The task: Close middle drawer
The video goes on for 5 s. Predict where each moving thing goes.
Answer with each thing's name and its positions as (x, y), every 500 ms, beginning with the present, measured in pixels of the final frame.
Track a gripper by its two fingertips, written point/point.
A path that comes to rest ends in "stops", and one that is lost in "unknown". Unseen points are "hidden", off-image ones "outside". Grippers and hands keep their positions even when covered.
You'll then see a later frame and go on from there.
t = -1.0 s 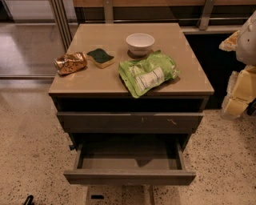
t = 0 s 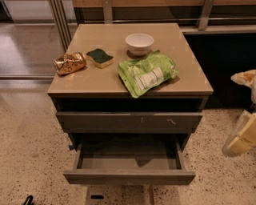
gray drawer: (130, 161) (130, 161) (130, 161) (130, 161) (130, 161) (130, 161) (130, 161) (130, 160) (130, 160) (130, 156) (130, 151)
robot gripper: (232, 78)/(226, 153) (228, 113)/(209, 178) (212, 141)/(189, 190) (203, 149)/(188, 178) (196, 155)/(190, 168) (189, 166)/(189, 170) (176, 185)/(176, 188) (170, 183)/(171, 186) (164, 181)/(166, 185) (165, 178)/(166, 182) (164, 172)/(165, 175)

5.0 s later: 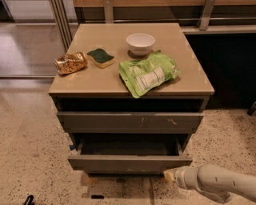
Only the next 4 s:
gray drawer: (130, 151) (130, 149) (130, 145) (130, 142) stops
robot gripper: (164, 172)/(165, 175) (160, 163)/(161, 166) (157, 157)/(158, 159) (155, 154)/(156, 157) (154, 153)/(155, 156) (160, 168)/(162, 172) (163, 174)/(164, 178) (163, 176)/(164, 179) (168, 174)/(159, 181)

